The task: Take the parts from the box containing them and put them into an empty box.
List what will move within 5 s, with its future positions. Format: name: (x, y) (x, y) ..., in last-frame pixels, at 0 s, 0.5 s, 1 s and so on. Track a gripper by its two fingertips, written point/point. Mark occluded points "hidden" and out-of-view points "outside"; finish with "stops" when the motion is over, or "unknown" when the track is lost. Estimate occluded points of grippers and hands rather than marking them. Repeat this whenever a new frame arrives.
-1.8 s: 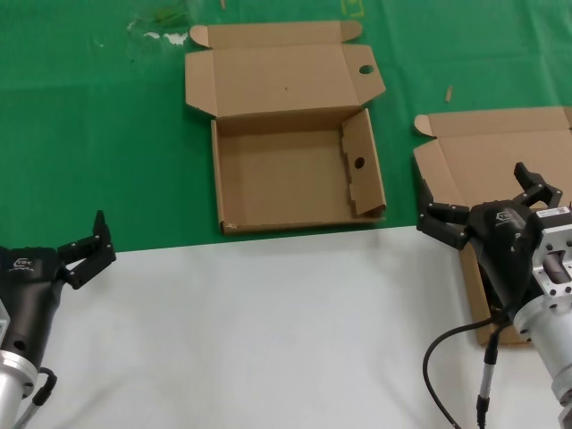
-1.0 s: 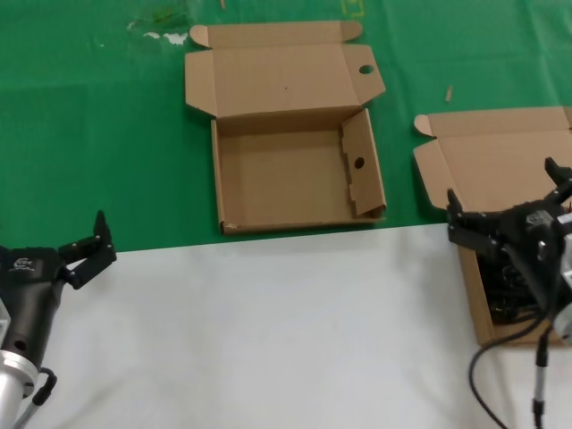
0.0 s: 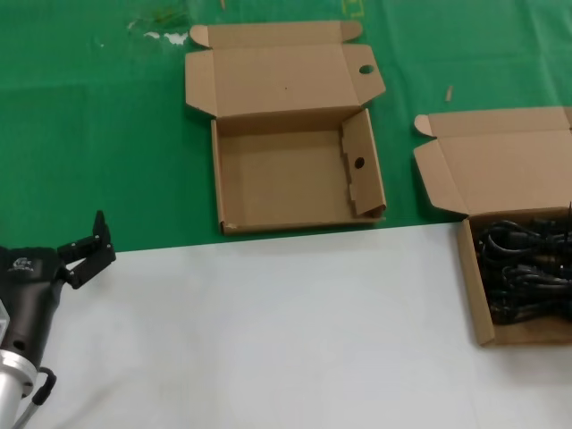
bundled black power cord: (556, 239) (556, 239) (556, 239) (556, 239) (554, 237) (552, 236) (445, 199) (338, 162) (296, 148) (288, 152) (283, 152)
right gripper: outside outside outside outside outside outside outside (299, 152)/(302, 137) (300, 153)/(302, 138) (301, 161)/(303, 133) (305, 175)/(307, 120)

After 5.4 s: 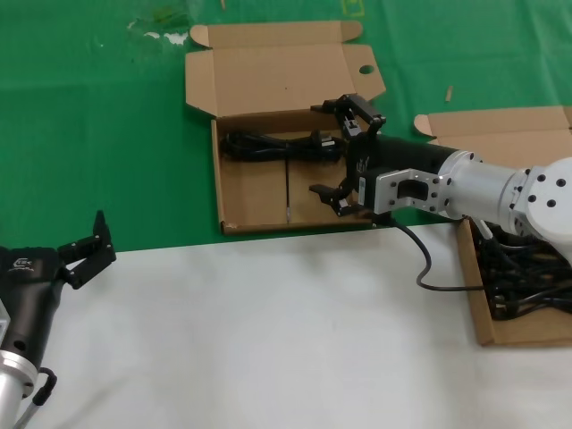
right gripper: (310, 188)/(312, 108) (315, 193)/(316, 104) (314, 193)/(319, 102) (307, 190)/(332, 100) (313, 185)/(362, 102) (335, 179)/(406, 113) (374, 178)/(461, 135) (417, 179)/(510, 161) (422, 182)/(516, 164) (425, 184)/(520, 166) (425, 184)/(520, 166)

